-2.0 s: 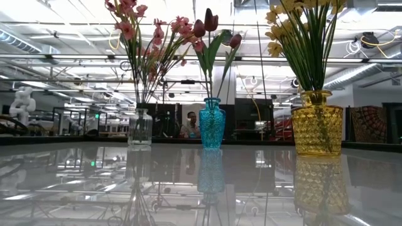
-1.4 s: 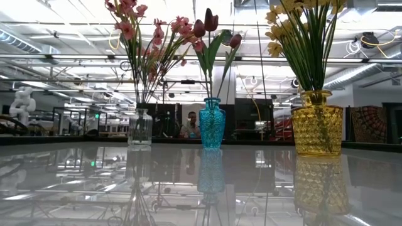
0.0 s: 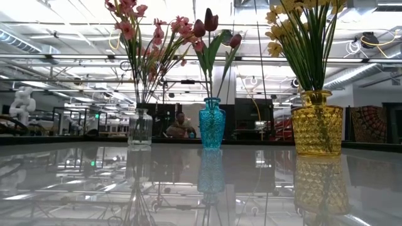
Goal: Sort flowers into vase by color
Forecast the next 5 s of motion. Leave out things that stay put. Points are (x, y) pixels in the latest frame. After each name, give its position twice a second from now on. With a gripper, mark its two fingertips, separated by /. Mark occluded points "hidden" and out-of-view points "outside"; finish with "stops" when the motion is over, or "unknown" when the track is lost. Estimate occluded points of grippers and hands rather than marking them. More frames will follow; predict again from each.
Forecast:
yellow flower bunch with green leaves: hidden hidden hidden hidden hidden (357, 8) (356, 13) (354, 21) (351, 23) (348, 26) (345, 28)

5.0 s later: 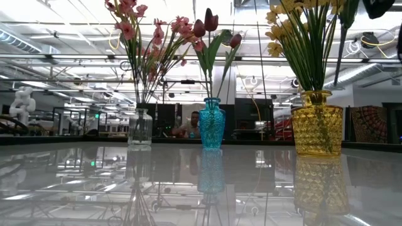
yellow glass vase: (317, 126) (317, 126) (315, 125) (312, 125) (312, 125) (313, 125) (315, 125) (320, 125) (332, 125) (336, 125) (337, 125)
yellow flower bunch with green leaves: (345, 28) (335, 33) (325, 37) (318, 41) (315, 42) (314, 43) (317, 43) (320, 43) (325, 44) (329, 45) (330, 45)
yellow flower bunch with green leaves: (306, 45) (304, 45) (302, 45) (298, 45) (297, 45) (298, 44) (300, 44) (306, 44) (316, 44) (321, 44) (323, 45)
robot's right gripper: outside outside (322, 1)/(322, 2) outside outside outside outside (323, 5)/(323, 6) (323, 18)/(322, 19) (337, 37)/(328, 46) (372, 32)/(350, 50)

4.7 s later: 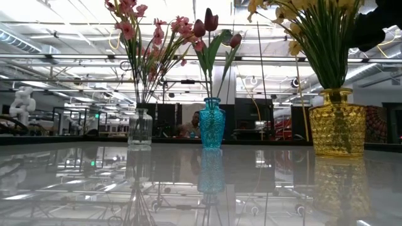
yellow glass vase: (337, 125) (337, 125) (337, 125) (337, 125) (337, 125) (337, 125) (334, 125) (329, 126) stops
yellow flower bunch with green leaves: (330, 45) (330, 45) (330, 45) (330, 45) (330, 45) (330, 45) (325, 46) (319, 47) stops
yellow flower bunch with green leaves: (323, 45) (323, 45) (323, 45) (323, 45) (323, 45) (323, 45) (317, 45) (310, 46) stops
robot's left gripper: outside outside outside (197, 21)/(197, 20) (159, 24)/(160, 23) (157, 32)/(157, 31) (158, 31)/(158, 30) (157, 32)/(158, 31) (160, 33)/(161, 32) (166, 31)/(166, 31) (143, 42)/(143, 41)
robot's right gripper: (351, 34)/(335, 48) (390, 36)/(366, 55) (387, 2)/(385, 3) (376, 5)/(376, 6) (371, 11)/(371, 11) (359, 44)/(359, 44) (339, 49)/(339, 49) (323, 64)/(323, 64) (312, 63)/(312, 63) (310, 67)/(310, 67) (309, 67)/(309, 67)

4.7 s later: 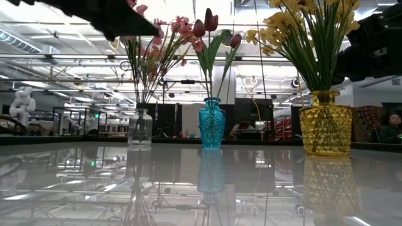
robot's left gripper: (160, 33)/(160, 32) (133, 53)/(133, 53) (120, 61)/(120, 61) (115, 67)/(115, 67) (110, 74)/(110, 74) (105, 69)/(105, 69) (105, 64)/(105, 64) (105, 65)/(105, 64) (105, 65)/(105, 65) (104, 64)/(104, 64) (107, 68)/(107, 68)
robot's right gripper: (309, 67)/(309, 67) (308, 68)/(308, 68) (308, 68)/(308, 68) (309, 71)/(309, 71) (308, 72)/(308, 72) (312, 55)/(312, 55) (314, 59)/(314, 59) (322, 54)/(322, 54) stops

